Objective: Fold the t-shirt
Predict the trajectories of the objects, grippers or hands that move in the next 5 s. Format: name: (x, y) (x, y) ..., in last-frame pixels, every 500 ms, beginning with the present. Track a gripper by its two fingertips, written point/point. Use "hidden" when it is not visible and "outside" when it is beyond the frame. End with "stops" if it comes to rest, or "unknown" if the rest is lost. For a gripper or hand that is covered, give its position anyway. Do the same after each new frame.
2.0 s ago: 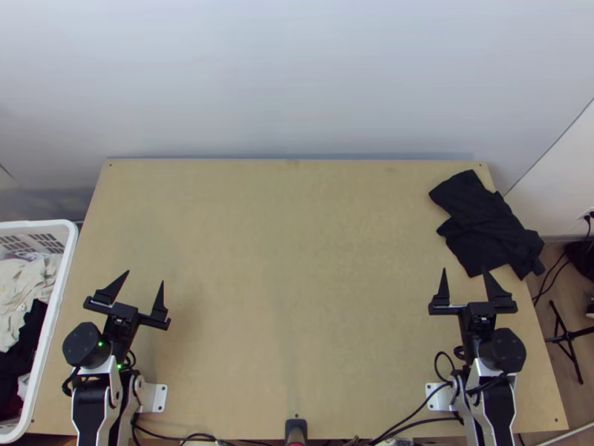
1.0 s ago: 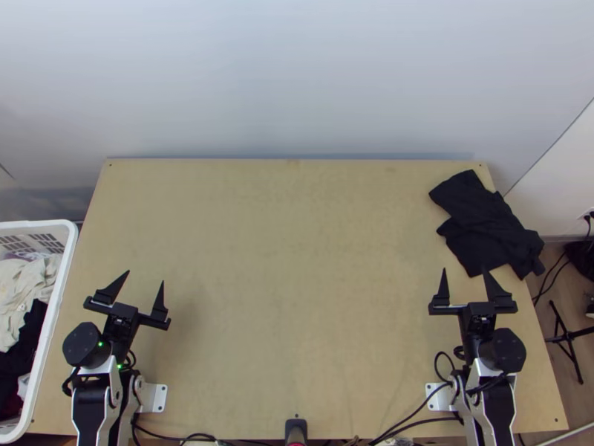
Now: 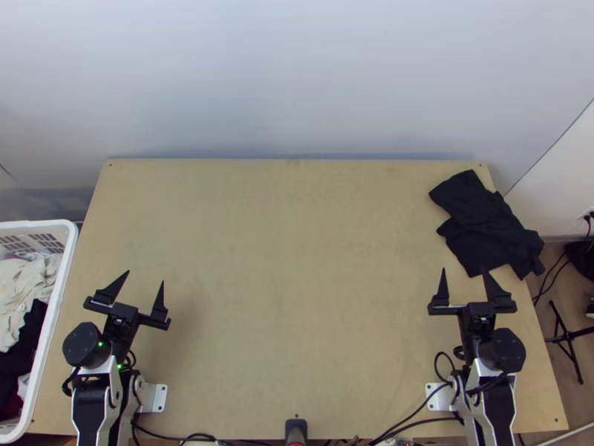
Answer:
robot's left gripper: (136, 274)/(170, 286) (138, 274)/(172, 286) (141, 274)/(175, 286) (145, 274)/(178, 287) (144, 274)/(178, 287) (144, 274)/(178, 287) (129, 261)/(165, 274) (32, 246)/(76, 244) outside/(8, 277) outside/(14, 307) outside/(16, 323)
robot's right gripper: (441, 268)/(482, 266) (438, 269)/(478, 266) (429, 270)/(470, 265) (426, 271)/(466, 264) (425, 271)/(465, 265) (426, 271)/(465, 265) (447, 258)/(491, 254) (448, 214)/(493, 210) (457, 186)/(505, 183) (461, 177)/(508, 177) (456, 173)/(502, 174)

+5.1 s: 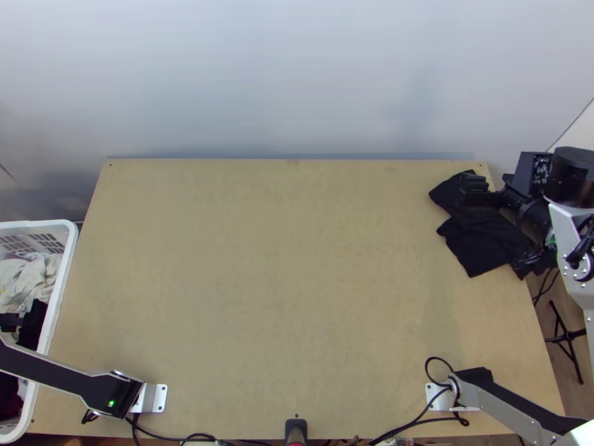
white t-shirt: (22, 293) (22, 289) (21, 286) (26, 274) (98, 269) (176, 267) (209, 266) (243, 265) stops
robot's left gripper: outside/(15, 323) (15, 328)/(15, 328) outside (7, 226)/(7, 226) (133, 206)/(133, 206) (280, 220)/(280, 220) (347, 199)/(365, 218) (255, 188)/(275, 214) (155, 236)/(181, 257) (123, 271)/(150, 293) (113, 282)/(140, 305)
robot's right gripper: (456, 173)/(501, 173) (458, 169)/(504, 169) (461, 165)/(508, 166) (473, 172)/(520, 176) (482, 208)/(527, 216) (494, 241)/(538, 253) (512, 247)/(555, 262) (463, 246)/(504, 250) (401, 246)/(434, 238) (380, 248)/(408, 239) (363, 243)/(387, 233)

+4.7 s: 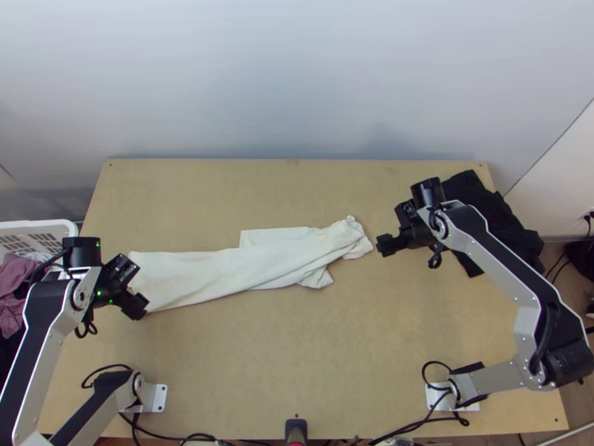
white t-shirt: (243, 265) (243, 265) (243, 265) (243, 265) (243, 265) (243, 265) (243, 265) (245, 264) (248, 262) (252, 257) (262, 251)
robot's left gripper: (117, 276)/(144, 298) (112, 287)/(140, 309) (113, 295)/(140, 318) (117, 301)/(140, 327) (127, 292)/(145, 319) (138, 305)/(149, 323) (144, 302)/(148, 308) (142, 299)/(142, 299) (131, 291)/(131, 291) (109, 272)/(109, 272) (71, 247)/(71, 247)
robot's right gripper: (376, 247)/(402, 238) (356, 242)/(377, 232) (355, 243)/(363, 239) (357, 230)/(358, 230) (359, 222)/(359, 222) (360, 220)/(360, 220) (355, 236)/(372, 228) (354, 247)/(376, 238) (360, 246)/(368, 242) (372, 222)/(372, 222) (412, 189)/(412, 189)

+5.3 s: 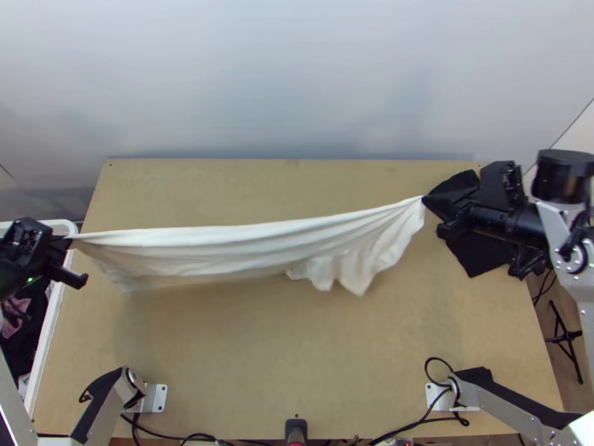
robot's left gripper: (73, 239)/(73, 239) (111, 236)/(111, 236) (138, 250)/(138, 250) (138, 249)/(138, 249) (115, 223)/(139, 234) (100, 232)/(130, 247) (99, 246)/(129, 262) (102, 251)/(131, 268) (102, 254)/(131, 271) (121, 257)/(144, 278) (132, 252)/(149, 273)
robot's right gripper: (418, 198)/(418, 198) (390, 204)/(390, 204) (371, 218)/(378, 216) (376, 235)/(395, 230) (369, 249)/(387, 243) (366, 245)/(383, 239) (359, 239)/(374, 234) (362, 241)/(371, 238) (365, 240)/(366, 239) (362, 229)/(363, 229) (363, 226)/(363, 226)

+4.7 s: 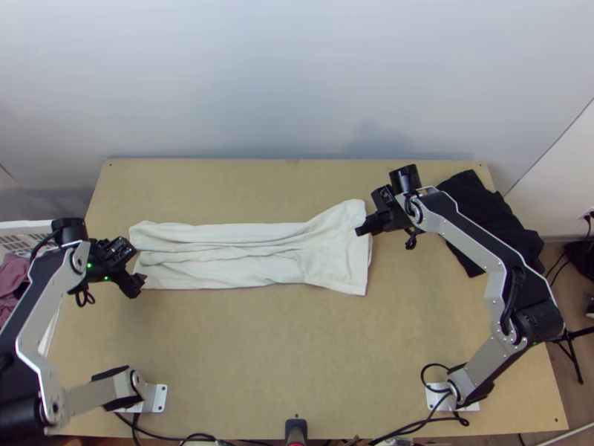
white t-shirt: (263, 251) (263, 252) (264, 252) (264, 252) (264, 252) (264, 252) (260, 251) (253, 240) (255, 209) (283, 210) (306, 266)
robot's left gripper: (130, 257)/(148, 279) (134, 251)/(150, 272) (135, 250)/(152, 268) (140, 256)/(151, 268) (138, 251)/(148, 260) (144, 253)/(144, 253) (131, 246)/(131, 246) (102, 215)/(102, 215) (45, 155)/(45, 155) (22, 169)/(22, 169) (37, 224)/(37, 224)
robot's right gripper: (362, 226)/(363, 226) (363, 225)/(364, 225) (365, 223)/(365, 223) (365, 223)/(366, 223) (365, 223)/(366, 223) (365, 224)/(366, 224) (365, 223)/(366, 223) (374, 200)/(374, 199) (421, 111)/(422, 110) (542, 105)/(543, 105) (582, 196)/(583, 195)

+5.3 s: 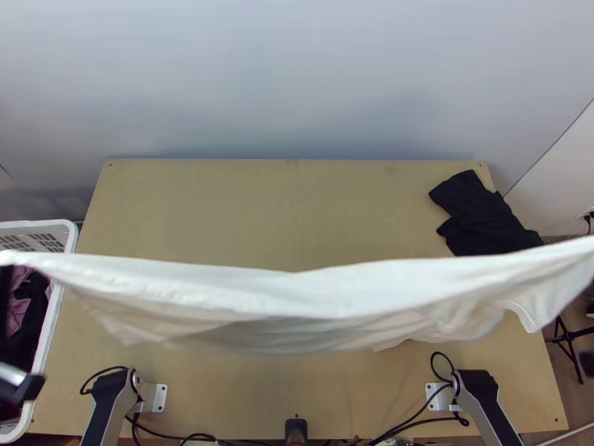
white t-shirt: (303, 299) (314, 299) (324, 266) (315, 271) (287, 284) (281, 260) (285, 262) (286, 256) (286, 260) (287, 266) (287, 269)
robot's left gripper: (13, 242)/(13, 242) (44, 241)/(44, 241) (39, 234)/(39, 234) outside (75, 226)/(75, 226) (139, 194)/(139, 194) (158, 198)/(158, 198) (156, 197)/(156, 197) (157, 205)/(157, 205) (156, 231)/(156, 231) (164, 252)/(164, 252)
robot's right gripper: outside outside (570, 191)/(571, 191) outside (483, 182)/(484, 182) (404, 174)/(404, 174) (377, 171)/(377, 171) (379, 157)/(379, 157) (384, 168)/(384, 168) (395, 195)/(395, 195) (395, 210)/(396, 210)

